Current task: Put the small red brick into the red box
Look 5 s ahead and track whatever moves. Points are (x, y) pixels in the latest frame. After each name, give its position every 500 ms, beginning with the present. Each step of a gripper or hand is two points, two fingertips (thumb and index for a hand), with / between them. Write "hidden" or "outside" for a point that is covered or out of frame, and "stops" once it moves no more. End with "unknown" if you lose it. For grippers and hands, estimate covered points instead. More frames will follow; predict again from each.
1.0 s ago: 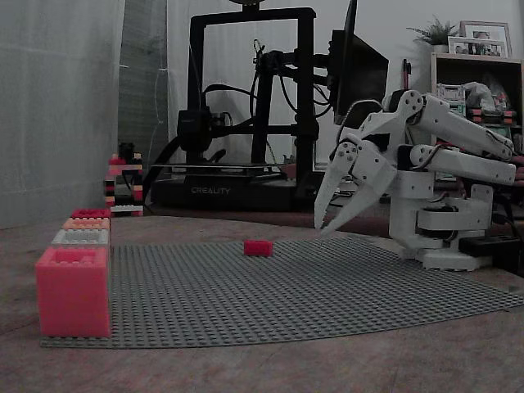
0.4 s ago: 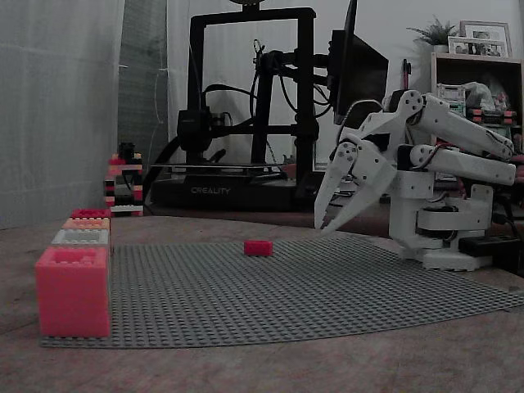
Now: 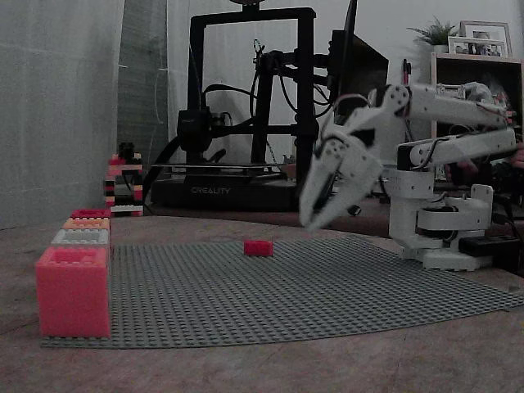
small red brick: (258, 248) (258, 248) (258, 248) (258, 248) (258, 248) (239, 237) (173, 208) (124, 191) (97, 192) (88, 198) hidden
human hand on the left: (461, 166)/(453, 179) (445, 160)/(438, 170) (444, 163)/(437, 172) (442, 170)/(433, 177) (442, 175)/(432, 180) (442, 178)/(432, 182) outside outside outside outside outside
human hand on the right: (514, 160)/(513, 148) (505, 141)/(501, 129) (498, 135)/(490, 125) (494, 133)/(487, 124) (492, 131)/(486, 123) (489, 131)/(481, 123) (481, 130)/(473, 122) (474, 132)/(465, 123) (469, 136)/(460, 127) (467, 138)/(458, 131) (474, 131)/(466, 123)
gripper: (309, 230)/(309, 230) (275, 217)/(275, 217) (269, 223)/(263, 224) (268, 237)/(260, 238) (260, 244)/(252, 245) (259, 249)/(256, 249) (180, 215)/(176, 213) (113, 189)/(109, 185) (96, 195)/(93, 191) (91, 201)/(87, 195) (95, 193)/(94, 192)

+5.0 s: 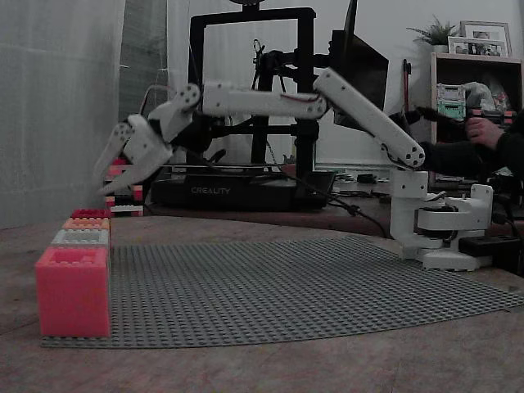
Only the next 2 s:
human hand on the left: outside (442, 149)/(442, 163) (470, 170)/(454, 179) outside outside
human hand on the right: (474, 131)/(466, 123) (505, 138)/(498, 130) (520, 165)/(517, 153) outside outside
gripper: (95, 193)/(94, 192) (174, 151)/(174, 151) (302, 236)/(302, 236) (323, 234)/(323, 234) (323, 233)/(323, 233)

